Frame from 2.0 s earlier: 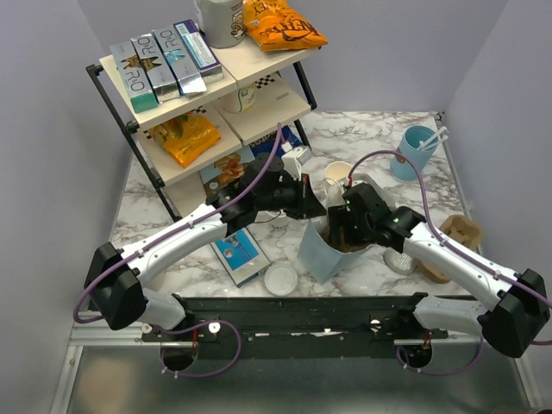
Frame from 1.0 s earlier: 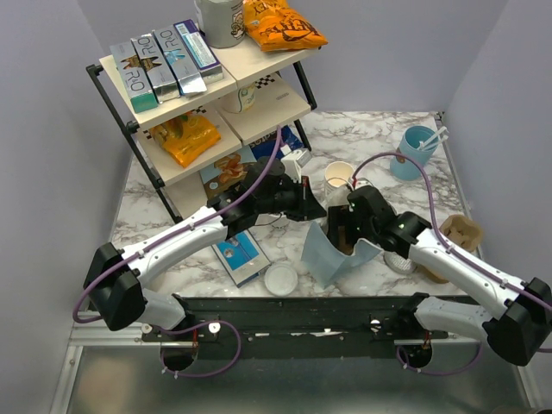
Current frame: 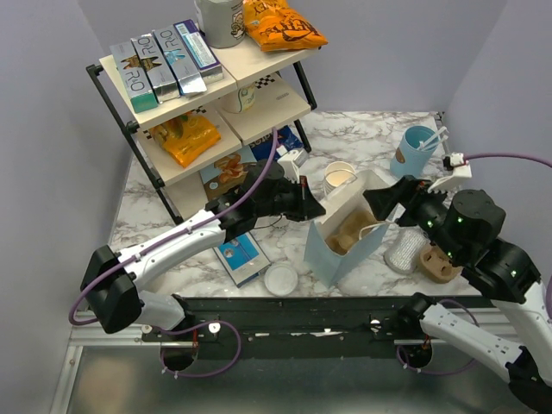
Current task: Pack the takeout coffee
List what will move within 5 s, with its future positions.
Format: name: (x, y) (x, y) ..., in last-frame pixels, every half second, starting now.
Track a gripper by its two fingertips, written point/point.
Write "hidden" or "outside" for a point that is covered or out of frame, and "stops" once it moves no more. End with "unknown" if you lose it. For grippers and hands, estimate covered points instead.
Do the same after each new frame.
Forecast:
light blue paper bag: (348, 229) (345, 228) (348, 226) (367, 228) (370, 229) (364, 241) (365, 247) (367, 251) (362, 250) (354, 248) (353, 248)
brown cardboard cup carrier: (350, 235) (346, 234) (346, 229) (364, 231) (366, 224) (352, 241) (356, 244) (353, 246) (350, 248) (347, 250) (347, 250)
robot's left gripper: (325, 210)/(325, 210) (325, 214)/(325, 214) (324, 217)/(324, 217) (326, 228)/(344, 244) (318, 226)/(335, 245) (302, 208)/(324, 228) (307, 240)/(317, 268) (302, 197)/(326, 217) (326, 213)/(326, 213) (320, 216)/(320, 216) (319, 216)/(319, 216)
robot's right gripper: (366, 190)/(393, 192) (372, 203)/(403, 212) (378, 222)/(381, 223) (390, 210)/(390, 210) (388, 204)/(388, 204) (374, 217)/(374, 217) (370, 215)/(370, 215) (365, 219)/(365, 219) (358, 222)/(360, 219) (356, 209)/(365, 200) (333, 218)/(335, 216)

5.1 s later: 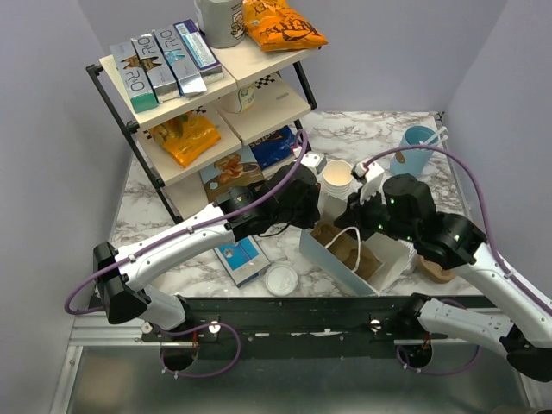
light blue paper bag: (354, 248) (353, 249) (349, 243) (344, 239) (338, 235) (332, 229) (332, 228) (342, 237) (341, 236) (342, 234) (348, 241)
brown cardboard cup carrier: (347, 250) (347, 253) (343, 249) (339, 245) (336, 243) (333, 241) (334, 241) (346, 246) stops
robot's left gripper: (319, 216)/(319, 216) (320, 216)/(320, 216) (315, 211)/(315, 211) (311, 204)/(311, 204) (306, 199)/(306, 199) (304, 202)/(304, 202) (304, 203)/(304, 203) (313, 206)/(313, 206) (312, 210)/(312, 210) (313, 210)/(313, 210) (318, 207)/(318, 207)
robot's right gripper: (334, 222)/(336, 221) (331, 240)/(331, 240) (334, 250)/(334, 250) (338, 251)/(338, 251) (339, 253)/(339, 253) (336, 261)/(336, 261) (336, 261)/(336, 261) (316, 237)/(317, 236) (314, 238)/(314, 238) (311, 243)/(311, 243) (316, 213)/(322, 210)

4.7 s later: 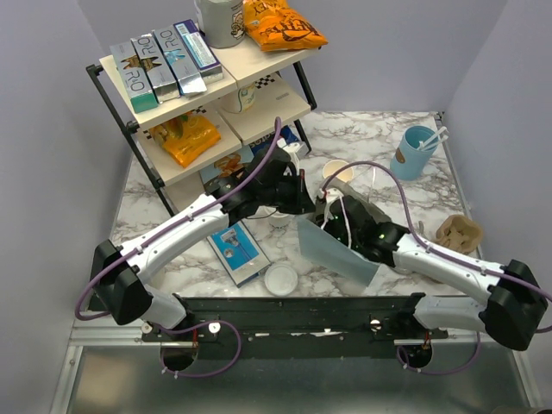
light blue paper bag: (343, 234) (350, 245) (347, 254) (336, 271) (336, 261) (344, 252) (356, 245) (354, 239) (348, 240) (348, 249) (353, 256)
brown cardboard cup carrier: (343, 244) (344, 249) (348, 251) (338, 262) (334, 251) (335, 245) (343, 241) (342, 231) hidden hidden (350, 255)
robot's left gripper: (315, 208)/(315, 208) (320, 209)/(320, 209) (322, 217)/(322, 217) (307, 237)/(307, 237) (308, 230)/(308, 230) (328, 210)/(328, 210) (327, 207)/(327, 207) (322, 194)/(348, 211) (312, 201)/(336, 221) (304, 203)/(328, 222) (292, 202)/(319, 217)
robot's right gripper: (315, 241)/(318, 240) (318, 210)/(327, 203) (359, 223)/(369, 190) (354, 225)/(367, 195) (349, 218)/(368, 197) (339, 210)/(364, 194) (352, 221)/(366, 216) (367, 220)/(367, 220) (364, 228)/(364, 228) (372, 216)/(372, 216) (371, 236)/(372, 236)

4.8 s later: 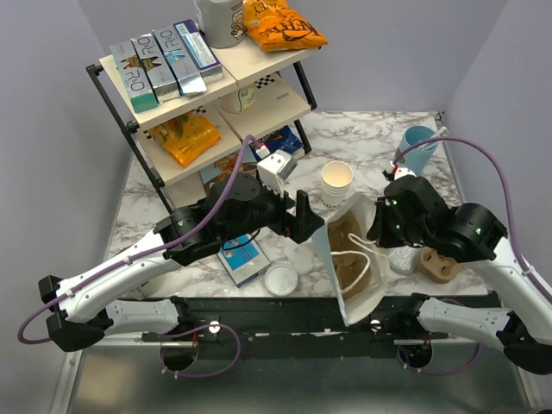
light blue paper bag: (353, 256) (354, 256) (355, 256) (356, 256) (352, 255) (354, 255) (353, 252) (351, 244) (351, 234) (355, 227) (344, 239)
brown cardboard cup carrier: (349, 254) (351, 256) (352, 258) (353, 259) (351, 258) (351, 258) (351, 253) (350, 245) (348, 240) (356, 233) (342, 244)
robot's left gripper: (297, 204)/(323, 220) (289, 201)/(317, 215) (288, 202)/(315, 215) (303, 230)/(326, 244) (300, 252)/(319, 270) (306, 276)/(324, 297) (306, 272)/(327, 290) (293, 244)/(317, 255) (281, 224)/(304, 236) (265, 216)/(290, 226) (265, 215)/(290, 224)
robot's right gripper: (369, 235)/(369, 235) (357, 228)/(389, 229) (382, 225)/(412, 222) (381, 212)/(414, 212) (367, 218)/(392, 191) (361, 191)/(389, 169) (362, 189)/(387, 166) (362, 208)/(371, 200) (380, 199)/(380, 199) (390, 191)/(390, 191) (385, 221)/(385, 221)

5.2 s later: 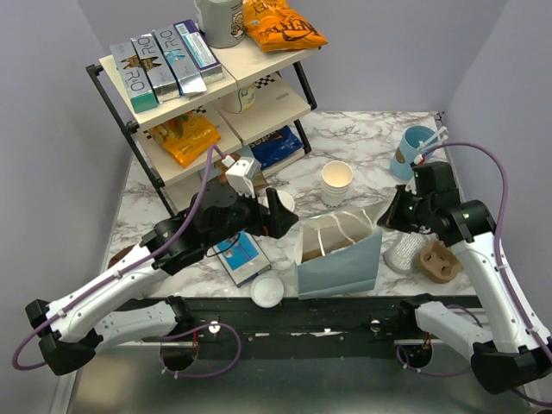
light blue paper bag: (340, 252) (345, 243) (349, 237) (354, 229) (358, 219) (357, 223) (357, 221) (357, 219) (356, 233) stops
brown cardboard cup carrier: (337, 258) (340, 250) (342, 243) (345, 231) (348, 221) (347, 229) (348, 228) (348, 226) (350, 239) stops
robot's left gripper: (271, 210)/(297, 217) (289, 219)/(317, 227) (288, 228)/(316, 234) (307, 220)/(307, 220) (307, 208)/(307, 208) (316, 217)/(316, 217) (314, 223)/(314, 223) (317, 211)/(317, 211) (317, 214)/(324, 215) (303, 203)/(332, 208) (238, 213)/(267, 212)
robot's right gripper: (380, 222)/(380, 222) (388, 223)/(388, 223) (391, 223)/(391, 223) (398, 220)/(398, 220) (408, 212)/(408, 212) (397, 219)/(397, 219) (385, 234)/(385, 234) (398, 213)/(398, 213) (389, 225)/(403, 229) (399, 203)/(432, 206) (368, 220)/(385, 194)

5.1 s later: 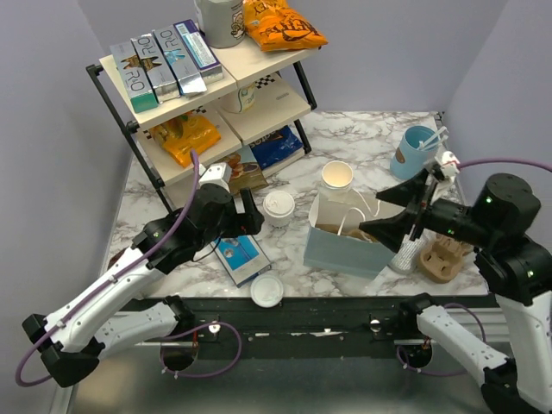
white lidded coffee cup: (279, 209) (279, 209) (279, 209) (279, 209) (280, 209) (281, 209) (282, 209) (284, 210) (283, 208) (276, 188) (299, 175)
robot's left gripper: (233, 219)/(262, 217) (206, 242)/(233, 233) (189, 250)/(216, 236) (189, 250)/(216, 236) (190, 249)/(217, 236) (190, 249)/(217, 236) (191, 249)/(218, 236) (191, 249)/(218, 237) (191, 249)/(219, 237) (193, 248)/(220, 236) (217, 238)/(242, 231)
robot's right gripper: (360, 223)/(374, 195) (266, 200)/(290, 176) (256, 206)/(278, 192) (258, 212)/(271, 204) (261, 205)/(271, 200) (264, 209)/(270, 205) (265, 208)/(269, 205) (270, 207)/(274, 205) (272, 205)/(275, 203) (272, 186)/(274, 184) (307, 184)/(308, 180)

